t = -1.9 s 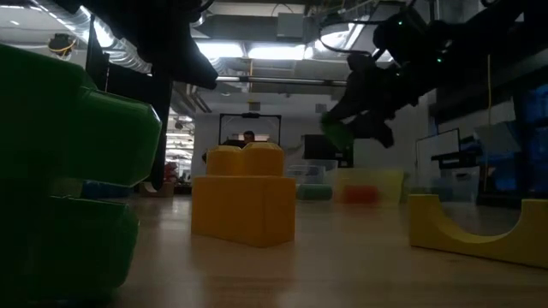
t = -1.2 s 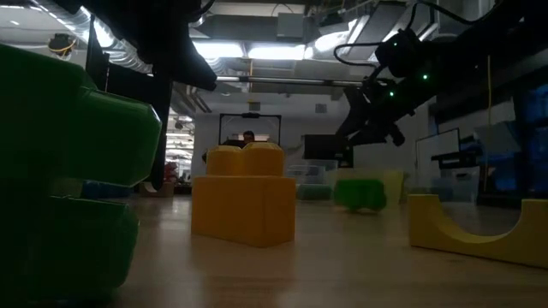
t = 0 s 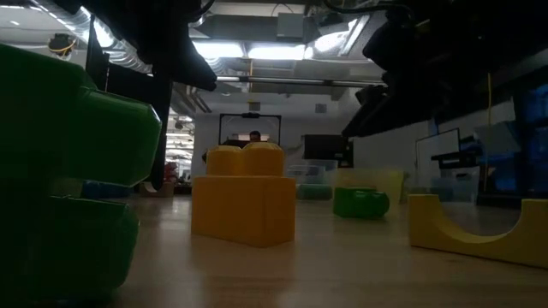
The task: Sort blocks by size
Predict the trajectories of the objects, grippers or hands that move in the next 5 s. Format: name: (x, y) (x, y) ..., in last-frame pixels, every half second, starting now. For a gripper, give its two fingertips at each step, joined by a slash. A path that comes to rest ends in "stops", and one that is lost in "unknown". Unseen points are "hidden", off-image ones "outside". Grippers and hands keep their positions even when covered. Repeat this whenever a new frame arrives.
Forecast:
green toy block: (360, 203) (360, 203) (360, 203) (360, 203) (356, 204) (358, 204) (351, 199) (343, 164) (346, 145) (360, 162) (363, 180)
robot's left gripper: (215, 88)/(216, 82) (215, 88)/(216, 82) (215, 88)/(216, 81) (214, 89)/(215, 83) (212, 91)/(213, 85) (212, 91)/(213, 85) (212, 91)/(213, 85) (212, 91)/(213, 85) (213, 91)/(214, 86) (215, 97)/(219, 94) (216, 107)/(220, 105)
robot's right gripper: (354, 135)/(342, 136) (370, 169)/(355, 168) (352, 164)/(339, 163) (360, 179)/(343, 177) (361, 198)/(344, 194) (354, 196)/(346, 195) (346, 192)/(340, 191) (316, 159)/(314, 157) (352, 140)/(351, 137) (359, 148)/(359, 146) (362, 149)/(362, 145)

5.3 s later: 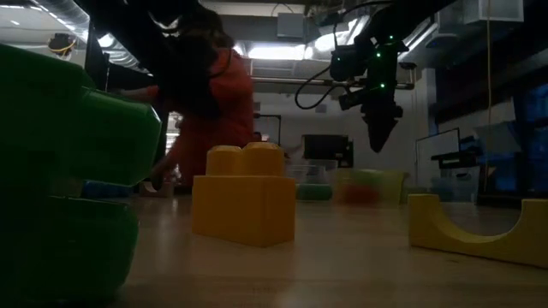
robot's left gripper: (217, 117)/(222, 116) (186, 138)/(191, 138) (152, 156)/(164, 156) (112, 165)/(127, 165) (59, 160)/(84, 162) (53, 159)/(84, 164) (57, 161)/(87, 165) (54, 168)/(83, 173) (50, 174)/(78, 180) (52, 179)/(80, 185) (52, 182)/(78, 189)
robot's right gripper: (378, 152)/(375, 148) (381, 151)/(379, 148) (380, 151)/(378, 148) (378, 150)/(376, 149) (377, 150)/(375, 149) (367, 149)/(369, 148) (360, 148)/(363, 146) stops

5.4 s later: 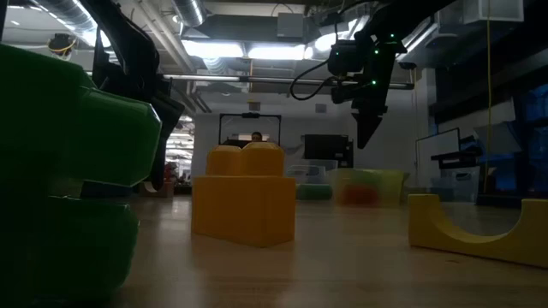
blue toy block: (105, 188) (119, 188) (130, 188) (139, 188) (164, 190) (176, 190) (184, 189) (196, 179) (192, 142) (165, 66) (61, 27)
robot's left gripper: (63, 184)/(74, 188) (61, 181)/(78, 189) (98, 187)/(108, 192) (94, 184)/(109, 192) (134, 193)/(146, 194) (143, 199)/(153, 200) (165, 196)/(171, 195) (179, 187)/(186, 186) (189, 154)/(194, 151) (155, 104)/(154, 92) (41, 49)/(23, 22)
robot's right gripper: (361, 148)/(363, 146) (361, 148)/(363, 146) (366, 149)/(366, 147) (371, 150)/(372, 148) (371, 150)/(372, 148) (372, 150)/(373, 148) (372, 150)/(373, 148) (372, 150)/(373, 148) (372, 150)/(373, 148) (374, 149)/(375, 150) (350, 131)/(355, 141)

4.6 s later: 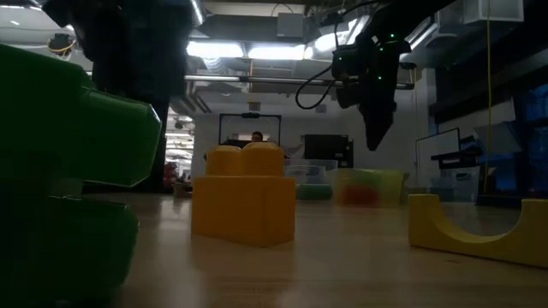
blue toy block: (159, 51) (36, 21) hidden hidden hidden hidden hidden hidden hidden hidden hidden
robot's left gripper: (144, 95)/(142, 82) outside outside outside outside outside outside outside outside outside outside
robot's right gripper: (371, 147)/(373, 150) (340, 126)/(346, 137) (257, 51)/(265, 74) outside outside outside outside outside outside outside outside

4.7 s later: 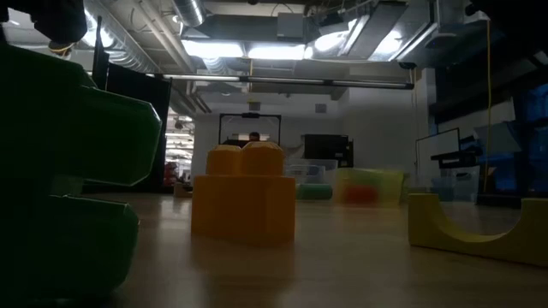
robot's left gripper: outside outside (42, 37)/(23, 8) (112, 105)/(108, 95) (91, 145)/(79, 137) (10, 137)/outside (7, 138)/outside (41, 190)/outside (48, 202)/outside (68, 200)/(10, 200) (48, 200)/(22, 200)
robot's right gripper: outside outside outside (237, 27)/(239, 32) (302, 68)/(297, 62) (306, 38)/(303, 36) (313, 15)/(310, 15) (316, 6)/(313, 8) stops

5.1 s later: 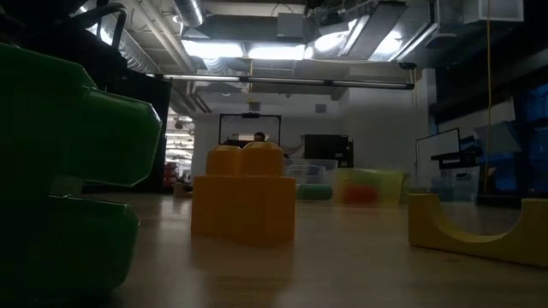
red arch block: hidden hidden hidden hidden hidden hidden hidden hidden hidden (260, 102) (289, 78)
robot's left gripper: (44, 200)/(27, 200) (39, 200)/(31, 200) (40, 169)/(8, 167) (20, 167)/outside (31, 167)/(16, 165) (37, 168)/(26, 166) (13, 201)/outside (5, 202)/(2, 202) (96, 162)/(95, 161) (268, 106)/(269, 104) (284, 87)/(286, 85)
robot's right gripper: (317, 6)/(313, 8) (317, 6)/(313, 9) (318, 5)/(314, 9) outside outside (407, 18)/(405, 30) (410, 69)/(406, 81) (410, 73)/(405, 82) (414, 89)/(410, 94) (380, 92)/(385, 92) (322, 49)/(327, 40)

